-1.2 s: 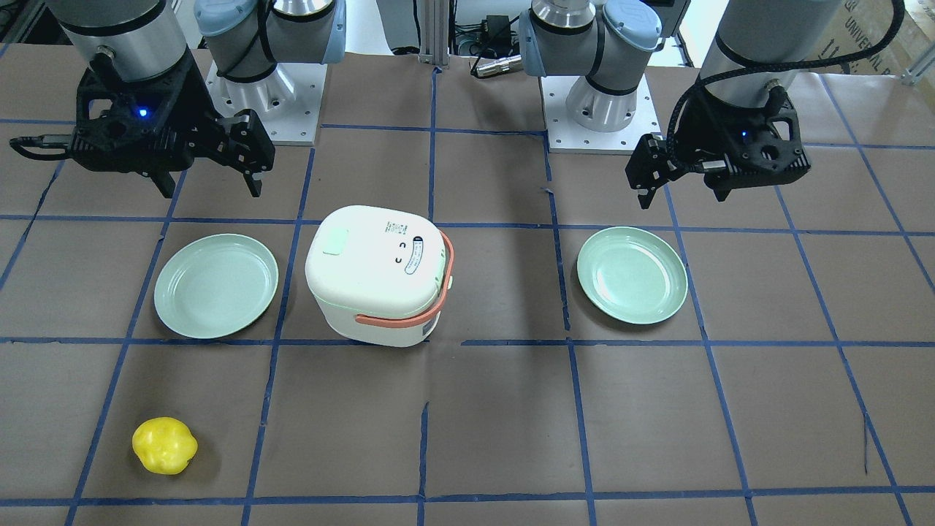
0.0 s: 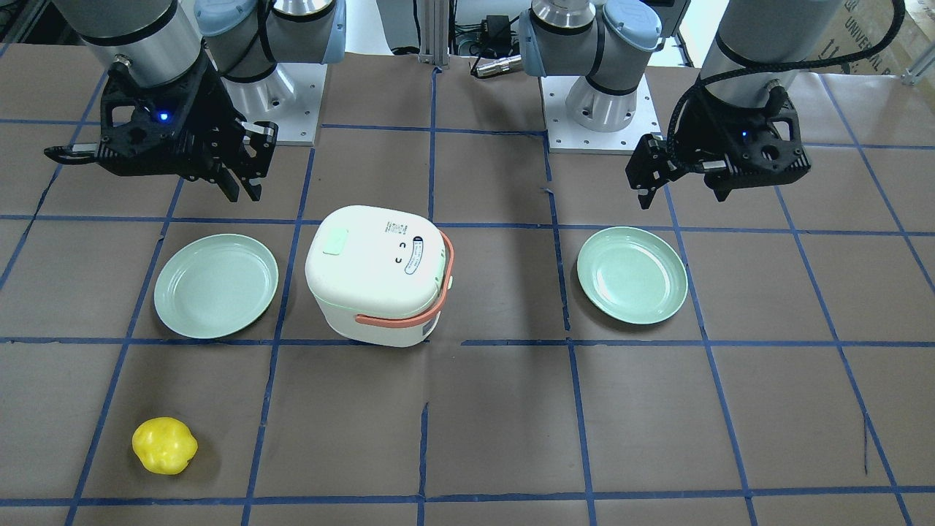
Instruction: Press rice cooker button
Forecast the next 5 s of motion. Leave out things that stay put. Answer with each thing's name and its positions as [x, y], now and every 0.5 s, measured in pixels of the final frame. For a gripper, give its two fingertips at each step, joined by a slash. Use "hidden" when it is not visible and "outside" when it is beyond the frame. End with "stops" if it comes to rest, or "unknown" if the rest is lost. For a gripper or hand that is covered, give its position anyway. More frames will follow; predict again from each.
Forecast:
robot's right gripper: [260, 195]/[234, 196] [275, 187]/[273, 187] [303, 199]/[303, 199] [328, 223]/[328, 223] [334, 230]/[333, 230] [336, 233]/[336, 233] [338, 237]/[338, 237] stops

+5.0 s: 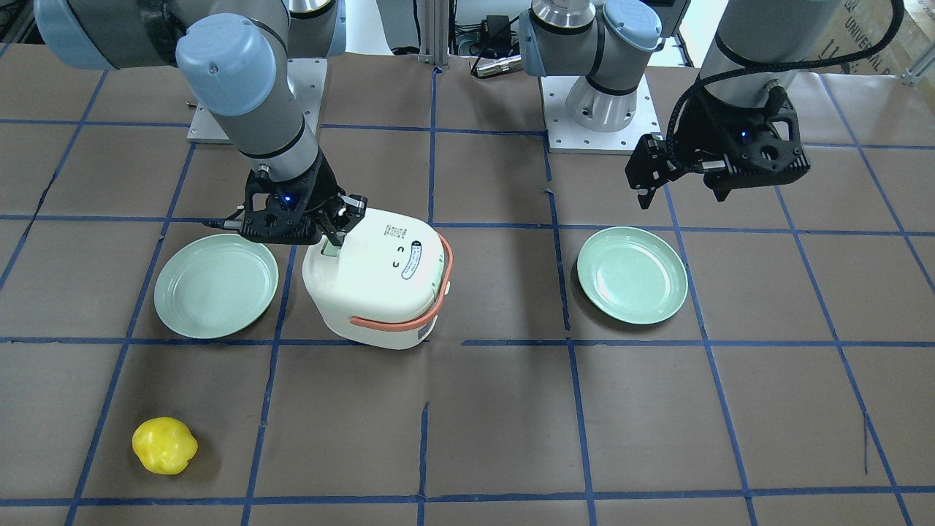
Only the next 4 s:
robot's right gripper: [339, 241]/[339, 241] [339, 242]/[339, 242] [344, 250]/[315, 249] [336, 259]/[266, 254] [259, 259]/[182, 254] [234, 192]/[153, 187] [252, 196]/[171, 192] stops

